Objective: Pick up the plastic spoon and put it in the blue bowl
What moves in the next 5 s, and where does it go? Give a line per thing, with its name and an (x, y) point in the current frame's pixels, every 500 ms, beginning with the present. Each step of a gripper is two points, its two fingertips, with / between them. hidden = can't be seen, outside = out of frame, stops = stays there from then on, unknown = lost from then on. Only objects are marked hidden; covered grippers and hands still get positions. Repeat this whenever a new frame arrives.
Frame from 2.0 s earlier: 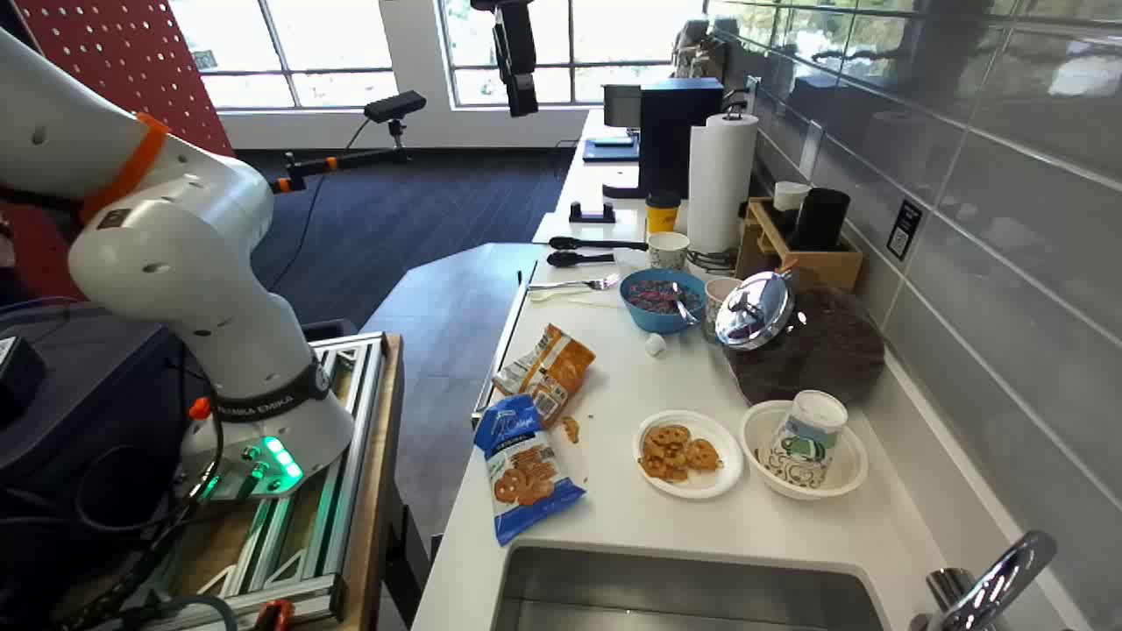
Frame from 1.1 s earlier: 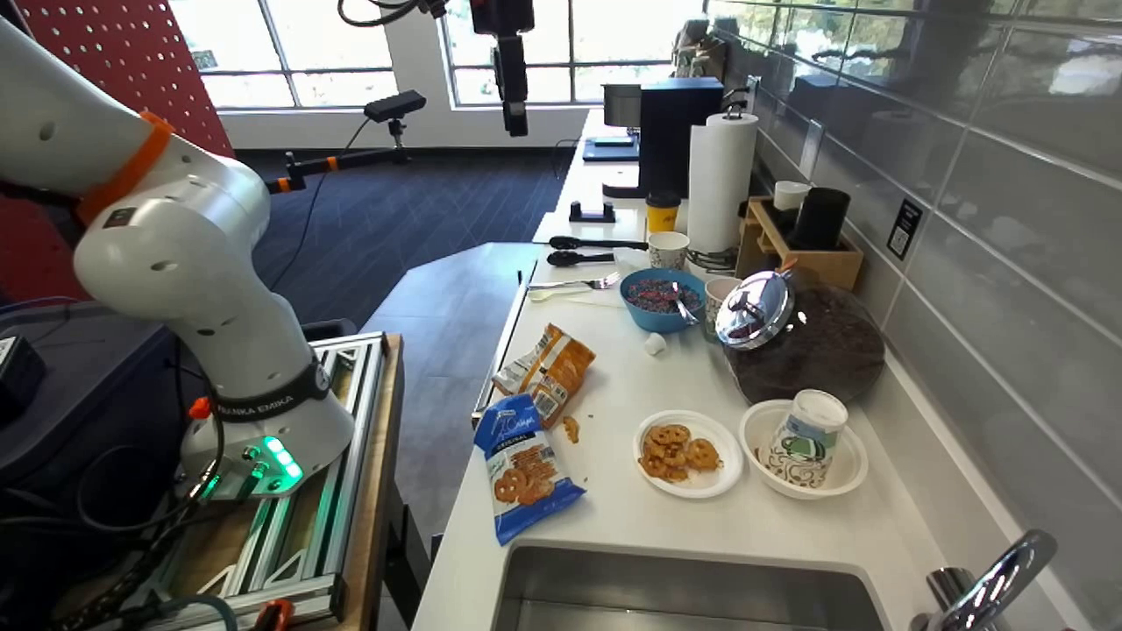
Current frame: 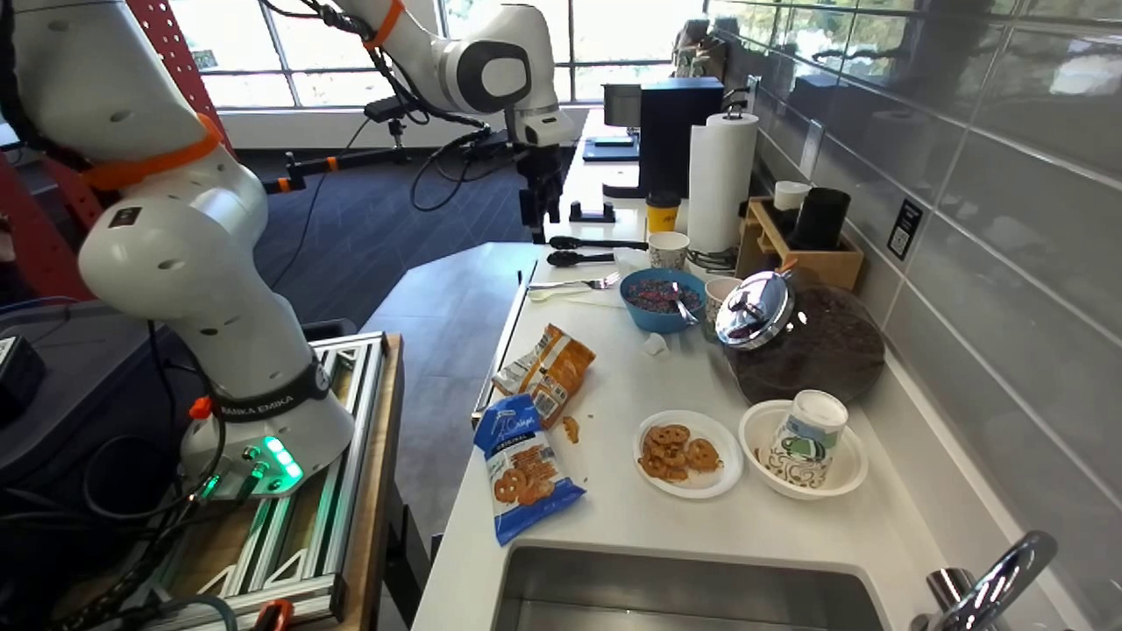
white plastic spoon: (591, 303) (591, 303) (591, 303) (591, 303) (591, 303) (591, 303) (591, 303) (594, 297) (600, 276) (606, 256) (613, 243)
gripper: (542, 244)/(555, 224) (541, 250)/(555, 231) (556, 277)/(571, 259) (591, 289)/(605, 272) (604, 301)/(618, 281) (600, 315)/(611, 297) (602, 310)/(607, 301) (595, 305)/(597, 302) (569, 285)/(572, 282) (590, 245)/(595, 242) (620, 244)/(625, 240)

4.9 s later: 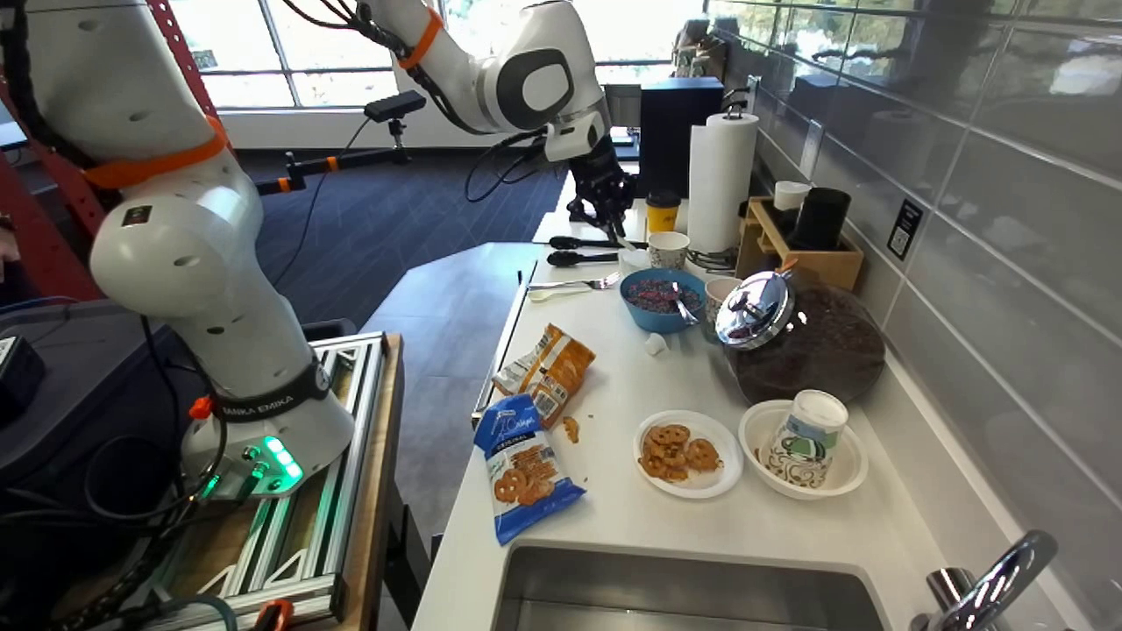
white plastic spoon: (610, 240) (621, 252) (625, 260) (656, 258) (681, 272) (678, 291) (670, 291) (664, 297) stops
gripper: (614, 240)/(619, 236) (631, 253)/(637, 250) (627, 264)/(633, 261) (662, 256)/(667, 252) (704, 269)/(709, 265) (684, 291)/(689, 288) (675, 293)/(681, 290) (670, 295)/(675, 292) (663, 299)/(668, 296) (662, 303)/(666, 300) (654, 292)/(673, 276)

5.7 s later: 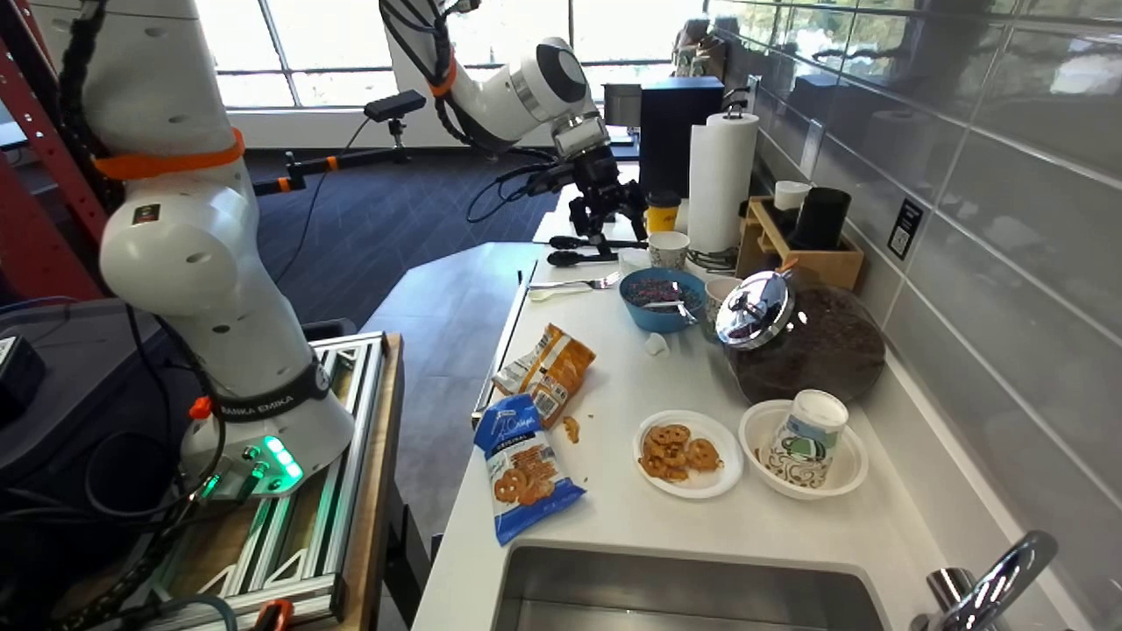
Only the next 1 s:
gripper: (610, 255)/(642, 240) (581, 273)/(603, 254) (540, 266)/(550, 244)

